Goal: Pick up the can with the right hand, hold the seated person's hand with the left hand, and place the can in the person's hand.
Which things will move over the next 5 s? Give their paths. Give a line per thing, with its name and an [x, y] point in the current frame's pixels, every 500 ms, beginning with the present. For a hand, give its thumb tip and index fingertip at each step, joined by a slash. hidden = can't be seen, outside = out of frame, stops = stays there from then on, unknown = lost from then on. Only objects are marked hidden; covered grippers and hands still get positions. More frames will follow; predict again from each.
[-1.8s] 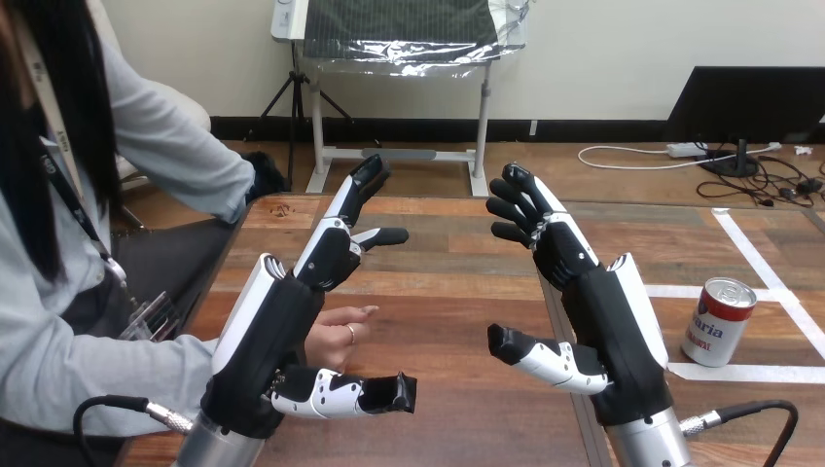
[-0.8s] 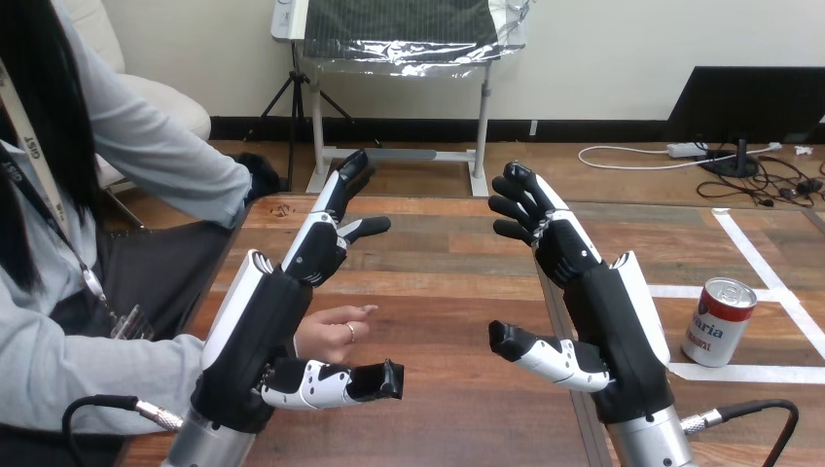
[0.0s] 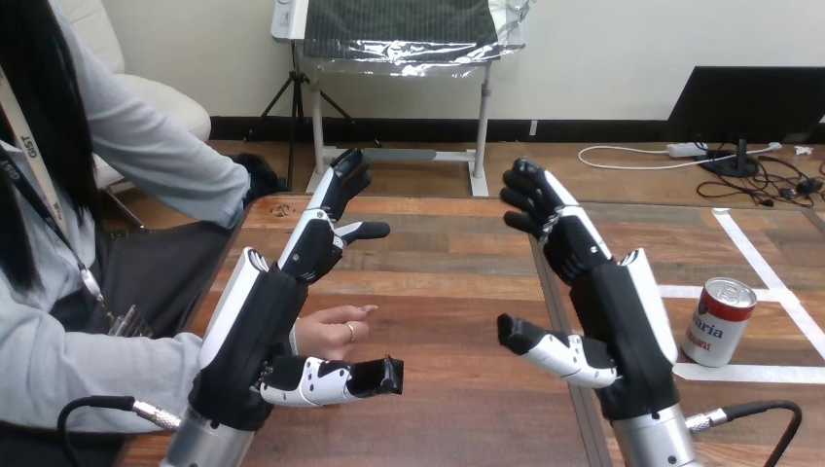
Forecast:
left robot hand: [398, 375]/[357, 154] [399, 374]/[356, 154] [403, 374]/[359, 154] [407, 375]/[361, 154] [405, 375]/[361, 155] [400, 373]/[357, 154] [394, 371]/[354, 154] [391, 370]/[353, 154] [389, 370]/[352, 154] [385, 370]/[350, 154] [380, 371]/[348, 151]
right robot hand: [501, 325]/[520, 164] [520, 307]/[543, 144] [554, 284]/[588, 129] [604, 256]/[649, 111] [656, 230]/[712, 99] [687, 216]/[759, 100] [718, 202]/[805, 102] [728, 201]/[819, 113] [731, 205]/[822, 132] [730, 220]/[821, 172] [720, 240]/[812, 201]

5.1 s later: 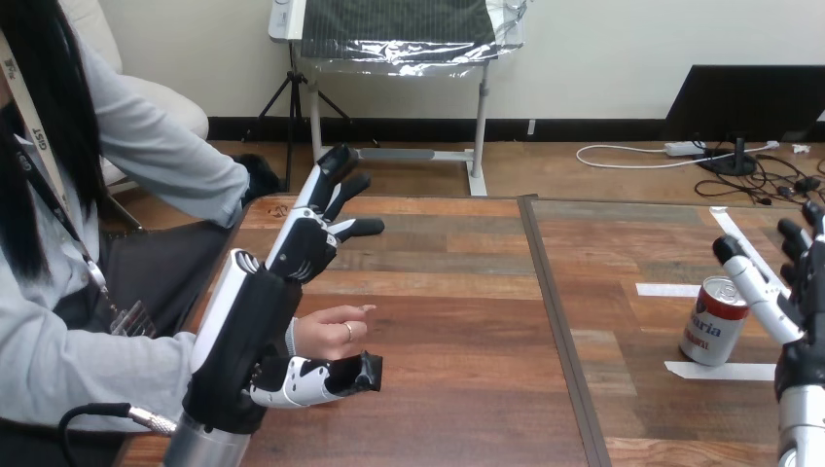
left robot hand: [379, 372]/[348, 151] [378, 373]/[346, 148] [378, 374]/[346, 147] [377, 375]/[346, 144] [376, 376]/[346, 142] [371, 376]/[340, 140] [367, 376]/[335, 142] [363, 377]/[330, 146] stops
right robot hand: [718, 244]/[809, 206] [699, 263]/[788, 229] [689, 273]/[779, 245] [681, 281]/[767, 255] [677, 286]/[758, 263] [677, 288]/[755, 268] [675, 291]/[752, 272] [672, 295]/[749, 275] [670, 295]/[746, 276] [664, 294]/[741, 275] [660, 294]/[740, 273]

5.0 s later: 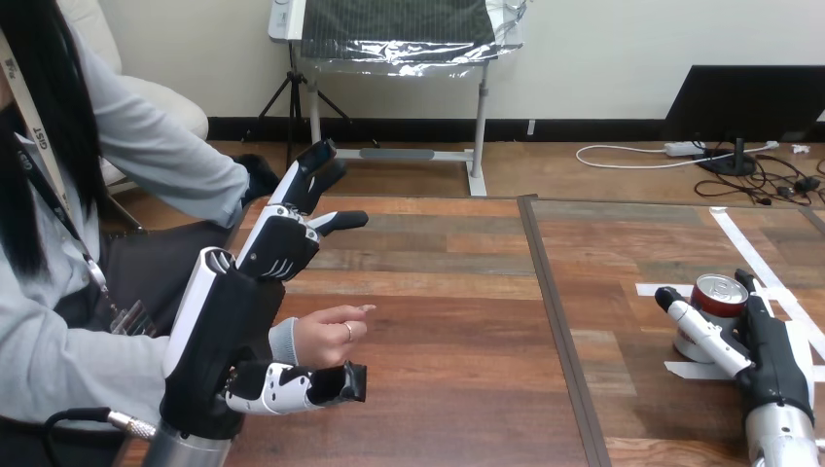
red and white drink can: [710, 319] [709, 318] [706, 317] [701, 317] [693, 324] [687, 329] [686, 329] [681, 325] [668, 315] [648, 310] [628, 307]
left robot hand: [362, 382]/[330, 144] [360, 385]/[327, 148] [360, 389]/[328, 154] [361, 391]/[330, 154] [359, 392]/[328, 157] [357, 393]/[324, 157] [354, 394]/[318, 150] [358, 396]/[327, 155] [368, 401]/[342, 161] [384, 401]/[360, 176] [397, 388]/[372, 191]
right robot hand: [660, 294]/[740, 273] [659, 293]/[739, 272] [655, 292]/[732, 270] [649, 296]/[721, 271] [653, 305]/[715, 280] [657, 311]/[711, 289] [658, 308]/[711, 290] [652, 304]/[706, 285] [638, 297]/[690, 273] [619, 295]/[667, 267] [596, 291]/[641, 260]

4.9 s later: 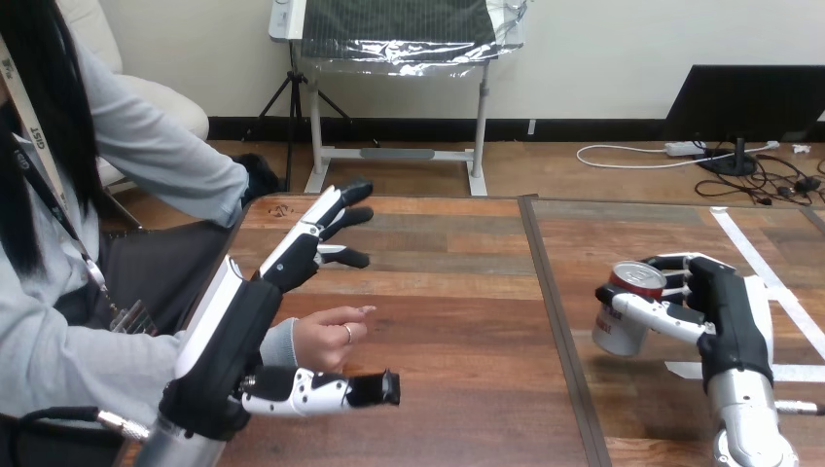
red and white drink can: [629, 308] [621, 303] [615, 297] [606, 286] [601, 277] [597, 268] [594, 263] [593, 258] [592, 255] stops
left robot hand: [396, 388]/[370, 187] [404, 384]/[380, 205] [397, 393]/[393, 226] [361, 399]/[370, 241] [341, 403]/[358, 257] [321, 406]/[346, 272] [311, 419]/[335, 294] [299, 426]/[322, 310] [296, 421]/[317, 312] [293, 416]/[310, 316] [289, 406]/[303, 320]
right robot hand: [598, 293]/[644, 262] [588, 285]/[629, 252] [580, 279]/[620, 244] [574, 272]/[612, 233] [569, 265]/[606, 223] [565, 258]/[601, 213] [562, 254]/[598, 208] [561, 250]/[597, 203] [560, 248]/[595, 200] stops
human hand with ring: [375, 308]/[363, 330] [375, 308]/[363, 330] [375, 310]/[363, 332] [376, 308]/[363, 330] [376, 311]/[364, 332] [376, 313]/[365, 334] [379, 324]/[366, 342] [380, 332]/[366, 348] [382, 336]/[368, 352] [386, 342]/[370, 356] [396, 351]/[379, 363]

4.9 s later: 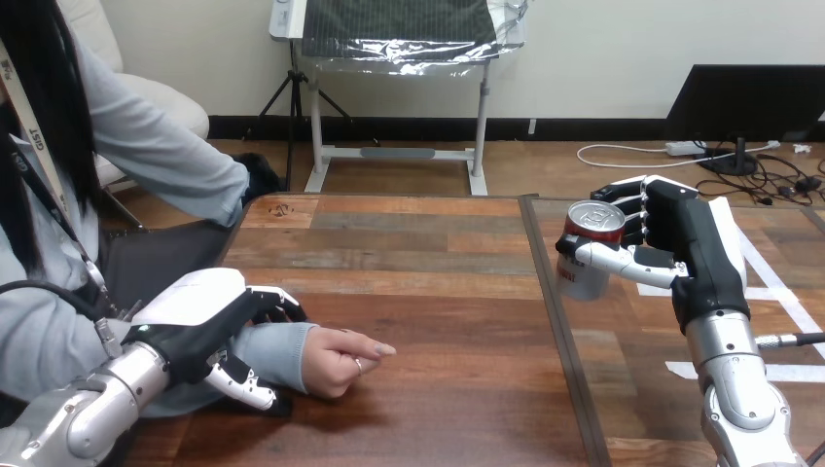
red and white drink can: [590, 252] [587, 253] [584, 254] [582, 254] [571, 262] [552, 276] [534, 288] [524, 293] [504, 297] [479, 300] [455, 302]
left robot hand: [289, 406]/[304, 320] [289, 406]/[300, 320] [289, 405]/[296, 321] [290, 409]/[297, 325] [293, 414]/[302, 332] [295, 417]/[306, 337] [305, 413]/[315, 332] [320, 405]/[328, 319] [332, 404]/[338, 317] [339, 401]/[346, 314] [345, 398]/[353, 311]
right robot hand: [558, 245]/[592, 195] [556, 247]/[589, 196] [554, 248]/[586, 198] [551, 249]/[584, 199] [541, 257]/[572, 206] [523, 271]/[551, 220] [506, 283]/[531, 233] [495, 289]/[520, 238] [477, 294]/[500, 242] [455, 299]/[474, 244] [433, 304]/[449, 246]
human hand with ring: [394, 351]/[378, 362] [401, 353]/[383, 365] [407, 354]/[388, 368] [411, 358]/[393, 374] [414, 362]/[397, 379] [416, 368]/[401, 386] [421, 351]/[424, 386] [429, 313]/[463, 378] [436, 310]/[475, 375] [434, 306]/[483, 370] [431, 302]/[491, 366]

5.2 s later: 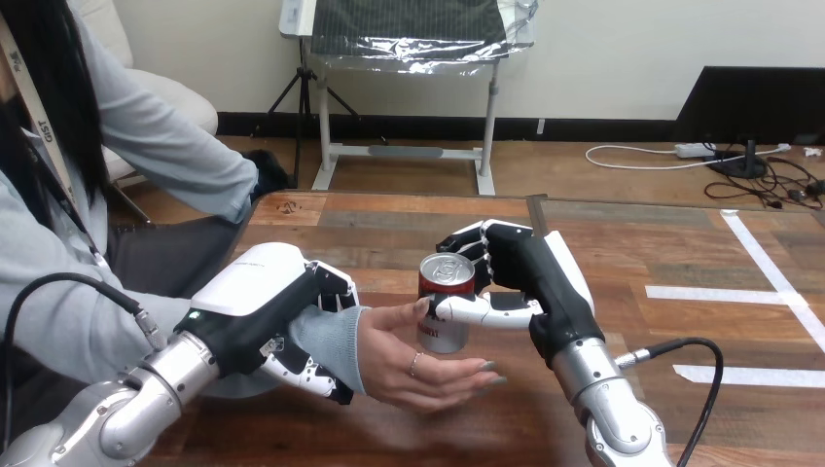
red and white drink can: [445, 303] [439, 309] [434, 313] [430, 315] [425, 317] [425, 316] [426, 316] [427, 315] stops
left robot hand: [348, 397]/[356, 310] [353, 397]/[358, 306] [358, 396]/[361, 304] [363, 396]/[366, 302] [369, 396]/[370, 301] [371, 396]/[372, 299] [374, 396]/[374, 298] [375, 396]/[375, 297] [377, 396]/[375, 295] [379, 396]/[377, 293] [385, 393]/[381, 288]
right robot hand: [424, 306]/[438, 246] [414, 312]/[430, 252] [405, 318]/[423, 256] [401, 321]/[418, 258] [396, 325]/[412, 259] [396, 325]/[412, 258] [396, 325]/[413, 258] [396, 324]/[414, 257] [396, 323]/[412, 255] [397, 319]/[411, 246] [400, 314]/[415, 231]
human hand with ring: [429, 301]/[494, 364] [419, 288]/[499, 357] [412, 280]/[500, 353] [411, 276]/[498, 352] [410, 272]/[495, 351] [408, 271]/[495, 360] [408, 270]/[498, 362] [409, 268]/[503, 360] [409, 267]/[502, 357] [412, 263]/[504, 349] [416, 260]/[510, 348]

